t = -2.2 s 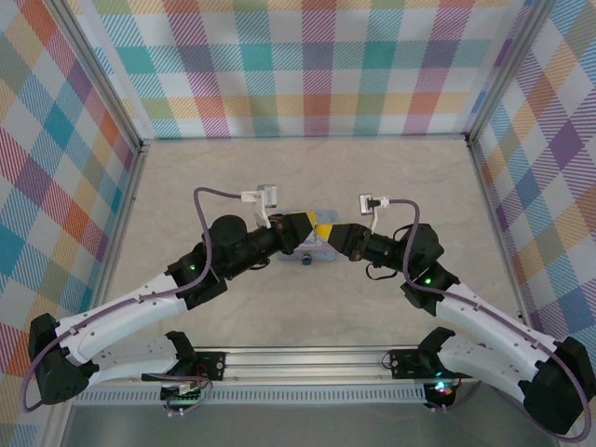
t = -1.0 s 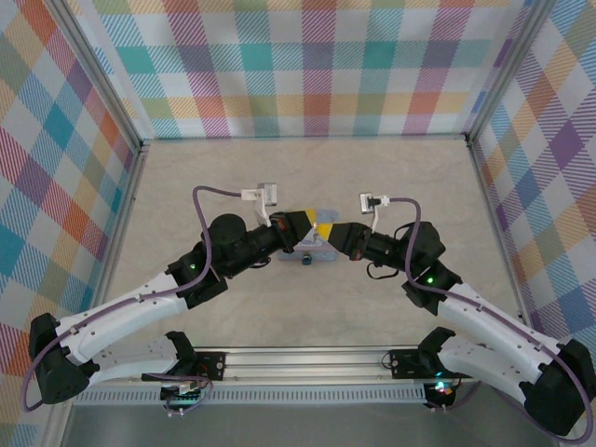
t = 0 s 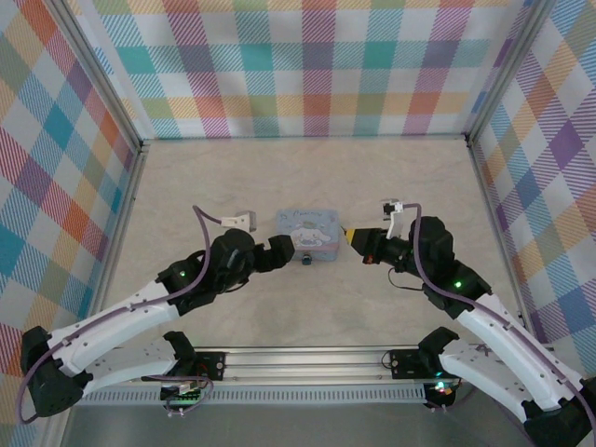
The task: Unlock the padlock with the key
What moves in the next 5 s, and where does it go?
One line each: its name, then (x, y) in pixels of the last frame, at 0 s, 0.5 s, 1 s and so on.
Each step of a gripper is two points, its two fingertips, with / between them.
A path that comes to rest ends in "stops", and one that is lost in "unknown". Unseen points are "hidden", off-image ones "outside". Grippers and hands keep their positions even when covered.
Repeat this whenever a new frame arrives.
light blue cartoon tin box: (307, 235) (307, 235) (311, 237) (315, 240) (319, 237) (318, 237) (321, 235) (326, 237) stops
small blue padlock: (306, 259) (306, 259) (307, 259) (307, 260) (307, 260) (307, 260) (314, 259) (323, 259) (326, 260) stops
small silver key: (345, 230) (358, 234) (364, 238) hidden hidden hidden hidden hidden hidden hidden hidden
robot's left gripper: (259, 246)/(288, 240) (254, 237)/(284, 226) (280, 215)/(307, 205) (288, 218)/(315, 210) (273, 242)/(299, 239) (290, 260)/(315, 267) (304, 257)/(328, 267) (320, 261)/(336, 270) (325, 264)/(339, 272) stops
robot's right gripper: (349, 231)/(349, 231) (362, 235)/(363, 235) (368, 240)/(369, 240) (364, 238)/(365, 238) (355, 205)/(356, 205) (344, 207)/(344, 207) (340, 207)/(340, 207) (338, 208)/(338, 208) (338, 209)/(339, 209) (356, 195)/(356, 195) (369, 227)/(370, 227)

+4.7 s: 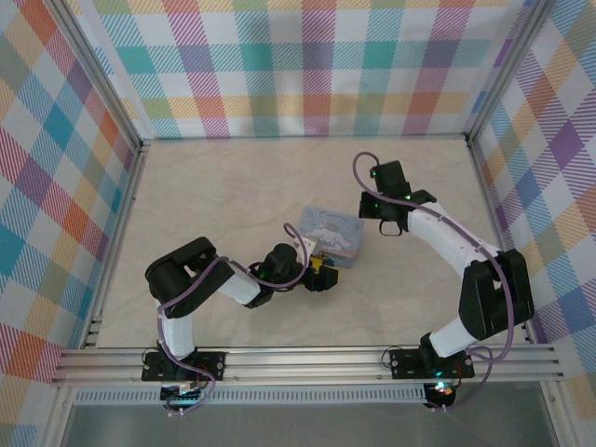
small blue padlock: (328, 261) (329, 260) (324, 260) (319, 261) (318, 261) (320, 260) (325, 256) (331, 250) stops
small silver key: hidden hidden hidden hidden hidden hidden hidden (363, 240) (361, 248) (357, 258) (354, 268)
robot's left gripper: (325, 264)/(340, 273) (326, 263)/(341, 271) (328, 263)/(340, 269) (323, 267)/(331, 270) (319, 270)/(322, 271) (321, 271)/(322, 271) (324, 265)/(325, 265) (331, 255)/(332, 255) stops
robot's right gripper: (367, 205)/(368, 205) (363, 229)/(363, 229) (360, 227)/(361, 227) (357, 230)/(358, 230) (357, 231)/(357, 231) (357, 231)/(357, 231) (365, 227)/(366, 227) (368, 238)/(368, 238) (362, 258)/(362, 258) (358, 270)/(358, 270) (357, 271)/(357, 272)

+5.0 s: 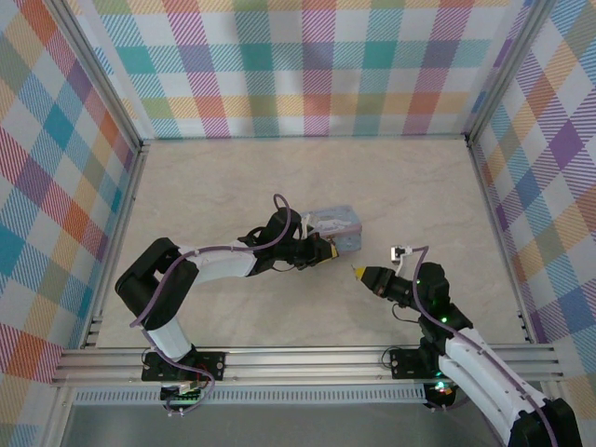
small blue padlock: (332, 247) (333, 246) (334, 243) (335, 240) (335, 238) (335, 237) (335, 236) stops
small silver key: (354, 268) (351, 266) (348, 267) (345, 265) (345, 264) (344, 261) (342, 257) (342, 253) (342, 250) stops
robot's left gripper: (333, 254)/(333, 254) (333, 254)/(334, 253) (335, 251)/(335, 251) (335, 249)/(336, 249) (336, 247)/(337, 247) (337, 246)/(337, 245) (337, 245)/(337, 244) (336, 244)/(337, 243) stops
robot's right gripper: (357, 271)/(357, 271) (354, 268)/(354, 268) (349, 262)/(349, 262) (346, 261)/(346, 261) (345, 259)/(345, 260) (344, 256)/(344, 257) (344, 253)/(344, 254) (345, 251)/(345, 251) stops

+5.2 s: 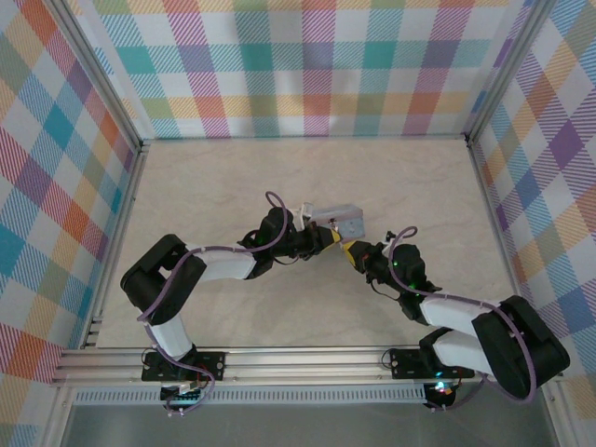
light blue cartoon tin box: (334, 224) (333, 222) (332, 222) (332, 230) (331, 237) stops
small blue padlock: (335, 231) (334, 228) (334, 229) (336, 245) (335, 256) (331, 259) (330, 258) (329, 257) hidden hidden (323, 262)
small silver key: (342, 245) (340, 239) (340, 239) (340, 257) (339, 270) (335, 272) (333, 271) hidden hidden hidden (327, 273)
robot's left gripper: (338, 240)/(338, 239) (337, 237)/(338, 237) (337, 239)/(338, 238) (341, 253)/(342, 253) (335, 265)/(336, 265) (332, 267)/(333, 266) (331, 264)/(332, 264) (330, 262)/(331, 262) (330, 261)/(330, 261) (329, 261)/(330, 261) (322, 268)/(323, 267)
robot's right gripper: (346, 245)/(346, 245) (343, 239)/(343, 239) (343, 240)/(343, 240) (350, 251)/(352, 255) (357, 256)/(362, 261) (347, 276)/(357, 277) (333, 274)/(344, 271) (329, 272)/(339, 268) (332, 270)/(333, 269) (327, 271)/(337, 267) (336, 274)/(348, 271)

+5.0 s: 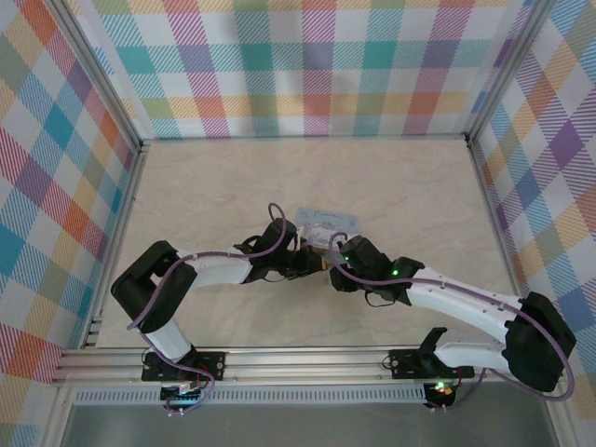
robot's left gripper: (322, 267)/(323, 267) (308, 273)/(316, 270) (281, 257)/(300, 252) (269, 249)/(293, 243) (282, 229)/(293, 226) (284, 230)/(294, 227) (285, 230)/(294, 227) (285, 230)/(294, 227) (285, 230)/(294, 227) (286, 229)/(296, 227) (289, 230)/(298, 227)
robot's right gripper: (335, 274)/(348, 271) (340, 272)/(348, 271) (342, 256)/(349, 255) (344, 249)/(355, 248) (336, 269)/(346, 267) (325, 271)/(335, 267) (324, 268)/(332, 265) (326, 267)/(329, 265) (328, 268)/(329, 267) (326, 265)/(327, 264) (317, 264)/(317, 263)

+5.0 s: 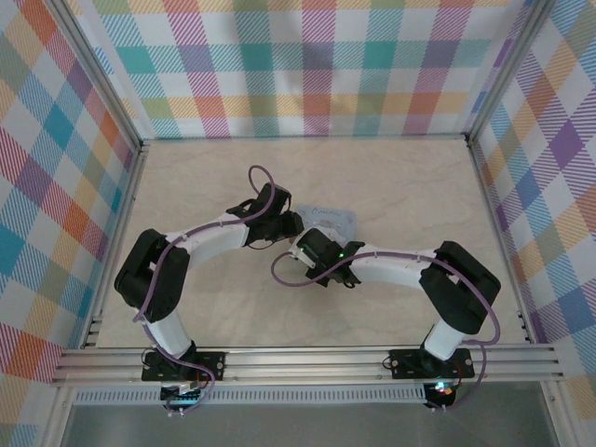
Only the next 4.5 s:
robot's left gripper: (289, 230)/(298, 227) (285, 233)/(296, 229) (288, 237)/(299, 232) (260, 243)/(276, 236) (241, 260)/(260, 251) (241, 262)/(259, 253) (240, 261)/(259, 252) (235, 261)/(257, 250) (208, 232)/(242, 221) (169, 242)/(203, 232)
robot's right gripper: (317, 264)/(317, 263) (315, 262)/(316, 261) (321, 261)/(322, 260) (342, 251)/(343, 250) (387, 231)/(388, 231) (399, 239)/(400, 239) (396, 243)/(398, 242) (386, 226)/(408, 225) (399, 218)/(435, 223) (405, 228)/(439, 232)

